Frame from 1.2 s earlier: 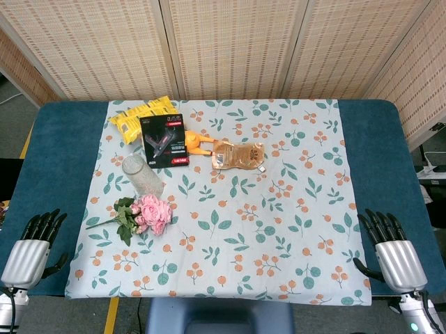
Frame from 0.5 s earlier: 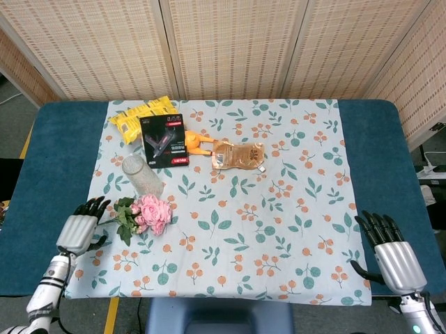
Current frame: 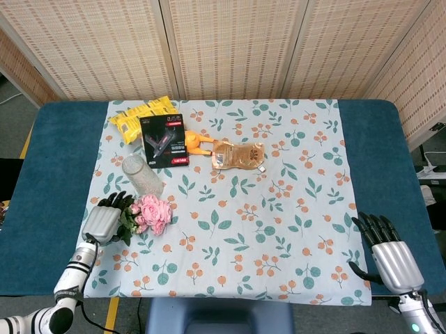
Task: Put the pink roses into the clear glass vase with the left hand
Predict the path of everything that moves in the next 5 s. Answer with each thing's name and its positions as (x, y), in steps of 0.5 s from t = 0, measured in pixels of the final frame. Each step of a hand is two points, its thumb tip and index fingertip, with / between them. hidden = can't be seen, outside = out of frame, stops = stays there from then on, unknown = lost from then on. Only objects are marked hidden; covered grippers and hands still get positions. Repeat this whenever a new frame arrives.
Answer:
pink rose bouquet: (140, 216) (140, 217) (138, 224) (143, 228) (118, 216) (102, 148) (107, 120) (117, 127) (129, 147) (133, 165) (132, 170)
left robot hand: (123, 236)/(133, 199) (137, 229)/(143, 198) (140, 228)/(136, 207) (143, 230)/(135, 207) (116, 232)/(112, 195) (117, 168)/(111, 138) (125, 141)/(119, 114) (130, 146)/(126, 118) (139, 164)/(139, 133) (145, 182)/(148, 146) (146, 188)/(146, 152)
right robot hand: (349, 262)/(352, 218) (351, 264)/(354, 219) (353, 264)/(356, 219) (353, 264)/(355, 219) (352, 265)/(354, 220) (354, 262)/(358, 217) (358, 259)/(363, 214) (360, 258)/(365, 214) stops

